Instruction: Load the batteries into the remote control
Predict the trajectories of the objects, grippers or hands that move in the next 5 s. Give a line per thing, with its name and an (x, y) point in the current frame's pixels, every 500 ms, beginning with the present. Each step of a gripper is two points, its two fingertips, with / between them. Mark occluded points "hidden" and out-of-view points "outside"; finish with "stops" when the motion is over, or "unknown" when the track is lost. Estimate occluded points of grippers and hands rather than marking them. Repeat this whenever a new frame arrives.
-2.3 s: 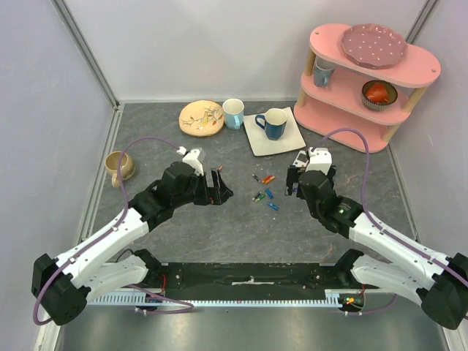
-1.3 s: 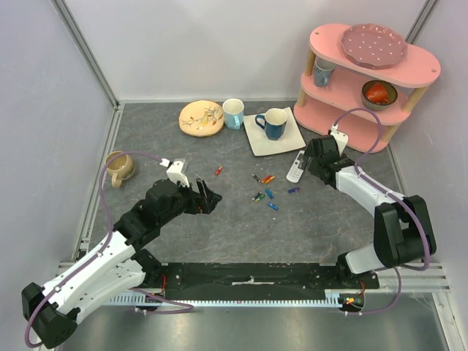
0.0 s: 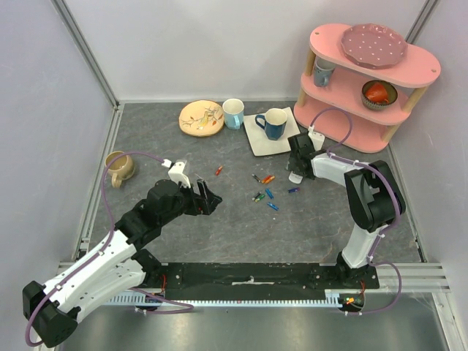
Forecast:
white remote control: (297, 167) (292, 165) (261, 185) (242, 199) (240, 201) (239, 200) (239, 200) (239, 200) (239, 201) (238, 201) (235, 201)
robot's left gripper: (202, 197)/(220, 198) (201, 197)/(219, 198) (184, 194)/(203, 190) (180, 197)/(197, 192) (182, 200)/(199, 195) (199, 203)/(216, 200) (218, 194)/(240, 187) (225, 198)/(247, 193) (227, 199)/(245, 196) (229, 199)/(243, 197) (229, 201)/(241, 198)
robot's right gripper: (294, 168)/(308, 173) (298, 168)/(310, 170) (249, 189)/(261, 186) (237, 202)/(248, 200) (231, 205)/(250, 202) (252, 188)/(277, 185) (278, 194)/(303, 193) stops

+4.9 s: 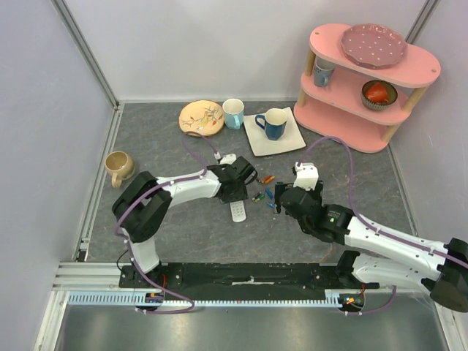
white remote control: (236, 203) (227, 189) (222, 193) (218, 197) (217, 197) (217, 195) (217, 195) (217, 195) (220, 194) (229, 190) (231, 191)
white battery cover: hidden hidden hidden (218, 213) (218, 212) (218, 210) (218, 209) (219, 209) (223, 207) (233, 202) (235, 203)
robot's left gripper: (230, 200)/(242, 198) (224, 185)/(232, 182) (216, 183)/(217, 186) (219, 190)/(219, 193) (219, 190)/(219, 193) (219, 187)/(218, 190) (219, 187)/(218, 190) (219, 187)/(218, 190) (219, 186)/(218, 192) (219, 176)/(226, 178) (221, 187)/(232, 185)
robot's right gripper: (278, 197)/(303, 196) (268, 193)/(292, 191) (245, 197)/(262, 191) (233, 204)/(244, 195) (224, 211)/(232, 201) (217, 218)/(224, 209) (215, 215)/(220, 207) (215, 215)/(219, 210) (220, 216)/(225, 208) (235, 208)/(243, 200) (235, 208)/(244, 201)

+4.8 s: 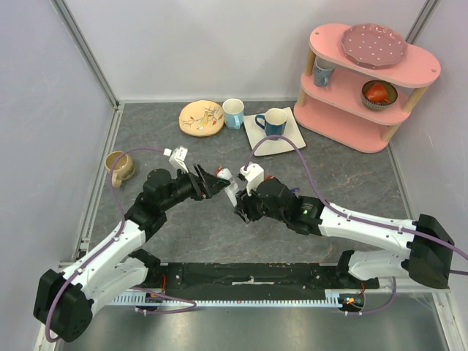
white remote control: (231, 191) (231, 190) (232, 190) (227, 185) (220, 190) (219, 196) (225, 199) (226, 195) (234, 195) stops
robot's left gripper: (218, 183)/(229, 182) (228, 185)/(237, 184) (235, 185)/(239, 185) (228, 181)/(232, 181) (222, 179)/(225, 179) (221, 187)/(225, 187) (227, 195)/(231, 195) (228, 182)/(232, 182) (241, 186)/(245, 187) (241, 192)/(245, 192) (241, 190)/(245, 190)
robot's right gripper: (235, 208)/(244, 201) (234, 207)/(243, 199) (234, 207)/(244, 199) (229, 213)/(248, 201) (247, 203)/(269, 197) (250, 209)/(268, 205) (250, 205)/(265, 205) (241, 206)/(259, 199) (242, 202)/(261, 188) (238, 206)/(257, 191) (237, 208)/(249, 197)

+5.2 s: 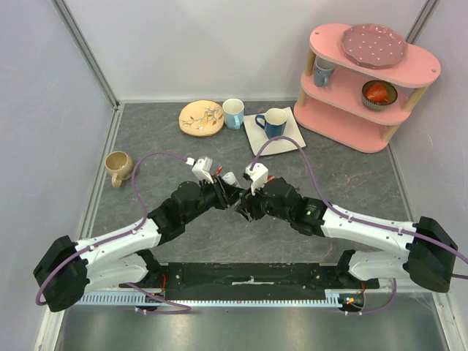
white remote control: (236, 194) (235, 193) (236, 193) (235, 194) (228, 195) (225, 191) (225, 196) stops
robot's left gripper: (241, 190)/(244, 190) (239, 188)/(244, 188) (238, 184)/(244, 184) (239, 184)/(242, 184) (224, 184)/(228, 184) (223, 182)/(227, 182) (224, 188)/(228, 188) stops
robot's right gripper: (237, 207)/(246, 199) (237, 206)/(246, 198) (238, 207)/(246, 199) (239, 208)/(247, 199) (238, 206)/(256, 194) (248, 204)/(255, 204) (245, 200)/(252, 202) (238, 206)/(244, 208) (235, 206)/(239, 208) stops

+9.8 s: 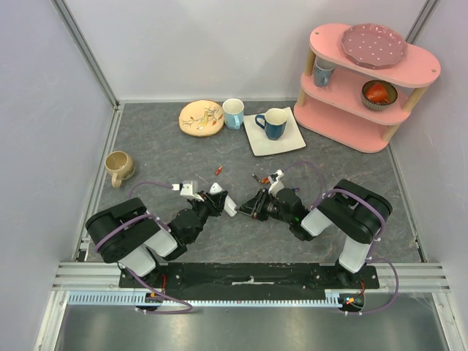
white remote control: (224, 200) (222, 202) (222, 201) (223, 201) (229, 204) (234, 209) (236, 211) (236, 211) (235, 211) (229, 209) (227, 213)
white battery cover: (232, 208) (231, 210) (231, 210) (232, 210) (237, 213) (241, 219) (243, 222) (244, 221) (248, 213) (291, 185) hidden
robot's left gripper: (222, 191)/(226, 191) (221, 193)/(225, 193) (221, 192)/(225, 192) (221, 192)/(225, 192) (227, 193)/(230, 193) (236, 200)/(239, 200) (238, 201)/(240, 201) (238, 201)/(240, 201) (236, 200)/(238, 200) (228, 199)/(231, 199) (226, 203)/(229, 203)
robot's right gripper: (236, 209)/(238, 210) (236, 209)/(238, 210) (236, 209)/(238, 210) (234, 206)/(242, 209) (244, 198)/(257, 193) (247, 221)/(259, 211) (244, 226)/(255, 216) (245, 224)/(252, 218) (250, 219)/(254, 215) (293, 191)/(298, 190) (313, 195)/(318, 196)

